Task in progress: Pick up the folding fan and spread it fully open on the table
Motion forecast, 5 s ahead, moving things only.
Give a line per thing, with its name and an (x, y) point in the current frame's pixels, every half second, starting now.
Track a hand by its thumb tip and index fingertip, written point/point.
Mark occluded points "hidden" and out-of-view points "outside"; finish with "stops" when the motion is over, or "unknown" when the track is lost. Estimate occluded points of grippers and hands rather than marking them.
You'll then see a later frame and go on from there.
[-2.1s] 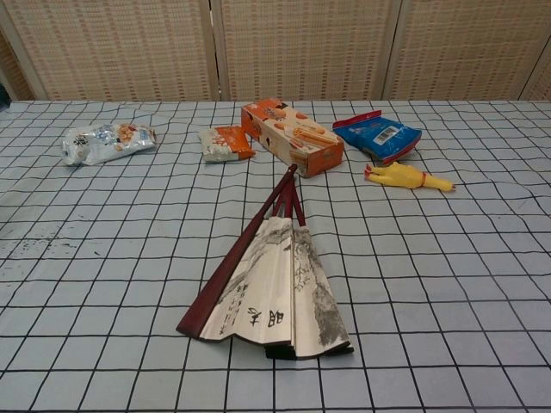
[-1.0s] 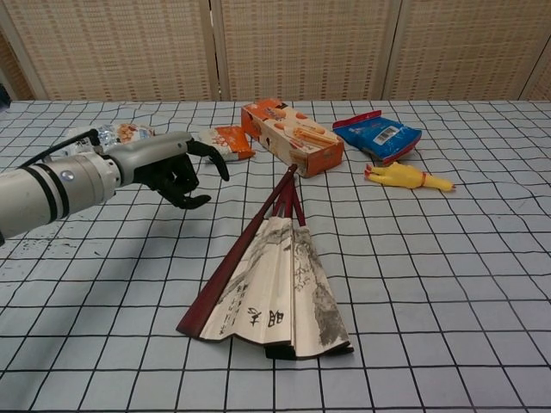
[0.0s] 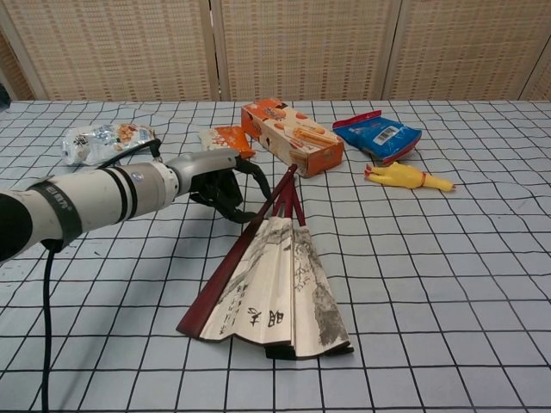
paper folding fan with dark red ribs: (271, 284) (271, 284) (271, 284) (277, 288) (307, 306) (314, 299) (320, 248) (307, 204) (279, 177) (251, 143) (236, 102)
left robot hand: (257, 216)/(272, 201) (230, 213)/(245, 189) (238, 219)/(259, 184) (261, 228)/(286, 191) (272, 245)/(292, 222) (275, 234)/(291, 222) (263, 197)/(273, 194) (240, 160)/(251, 157) (211, 132)/(226, 130) (184, 89)/(201, 92) (169, 45)/(183, 47)
right robot hand: outside outside outside outside outside outside outside outside (527, 207)/(488, 110) (518, 184)/(483, 87) (505, 196)/(473, 102)

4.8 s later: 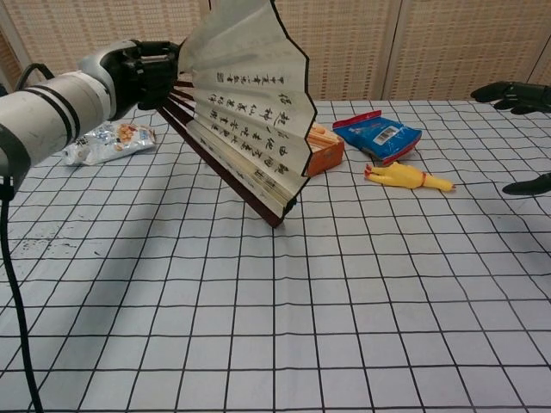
paper folding fan with dark red ribs: (244, 108) (226, 93) (218, 83) (217, 82) (181, 77) (170, 83) (184, 83) (198, 78) (202, 69) (211, 62) (226, 55)
left robot hand: (176, 52)/(189, 53) (158, 36)/(172, 38) (144, 10)/(157, 12) (127, 3)/(140, 7) (67, 7)/(84, 17) (64, 21)/(79, 28) (83, 17)/(98, 24) (92, 9)/(108, 15) (97, 3)/(114, 9) (105, 0)/(121, 3) (103, 0)/(118, 1)
right robot hand: (504, 190)/(471, 95) (508, 204)/(475, 112) (505, 216)/(472, 125) (503, 225)/(469, 135) (498, 234)/(462, 144) (492, 239)/(456, 149) (484, 240)/(449, 149) (376, 191)/(367, 112) (299, 178)/(298, 115) (253, 165)/(258, 113) (277, 140)/(282, 99)

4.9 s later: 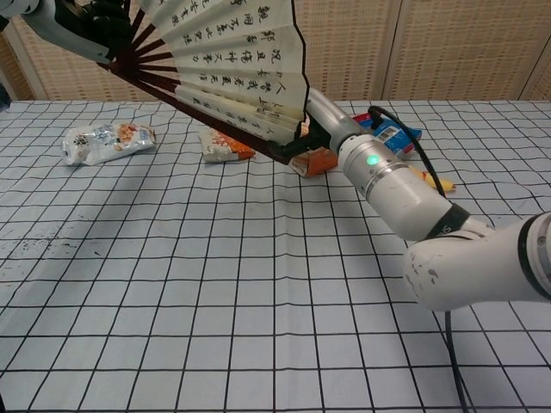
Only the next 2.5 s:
paper folding fan with dark red ribs: (224, 57) (232, 48) (254, 183) (293, 224) (319, 248) (325, 252)
left robot hand: (105, 0)/(121, 0) (95, 0)/(108, 5) (57, 14)/(91, 5) (76, 24)/(97, 23) (88, 31)/(112, 36) (108, 42)/(136, 50)
right robot hand: (269, 146)/(275, 105) (308, 114)/(310, 76) (381, 123)/(352, 70) (436, 191)/(382, 136) (467, 229)/(399, 168) (505, 230)/(431, 154)

